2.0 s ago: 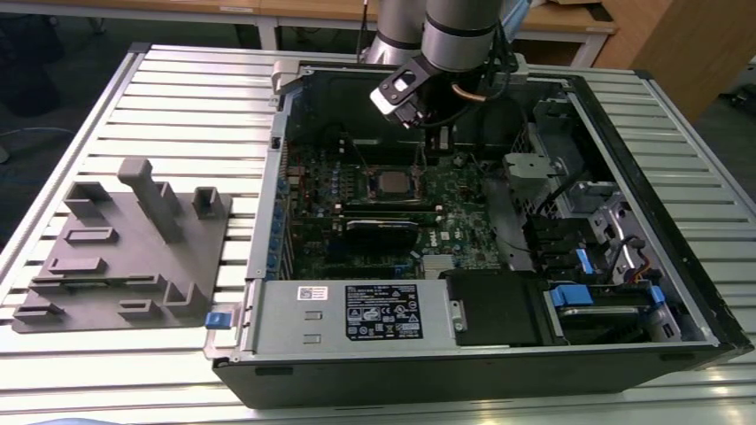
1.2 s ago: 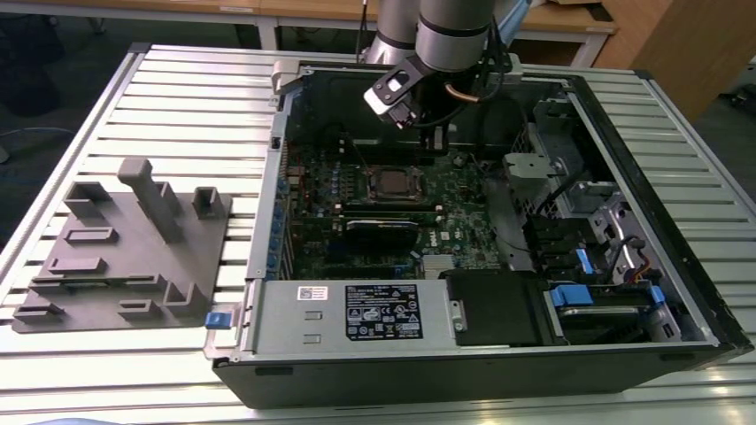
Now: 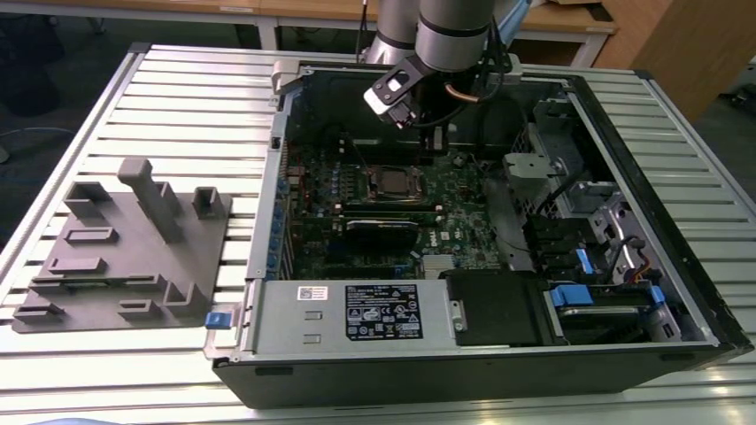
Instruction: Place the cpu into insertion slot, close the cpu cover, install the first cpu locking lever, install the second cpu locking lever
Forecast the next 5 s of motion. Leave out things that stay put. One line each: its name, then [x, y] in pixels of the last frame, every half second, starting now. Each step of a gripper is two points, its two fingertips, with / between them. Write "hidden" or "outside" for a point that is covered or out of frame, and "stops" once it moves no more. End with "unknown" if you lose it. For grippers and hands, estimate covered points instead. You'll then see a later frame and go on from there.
gripper: [426, 164]/[426, 164] [426, 164]/[426, 164] [422, 165]/[422, 164] [415, 165]/[414, 165] stops

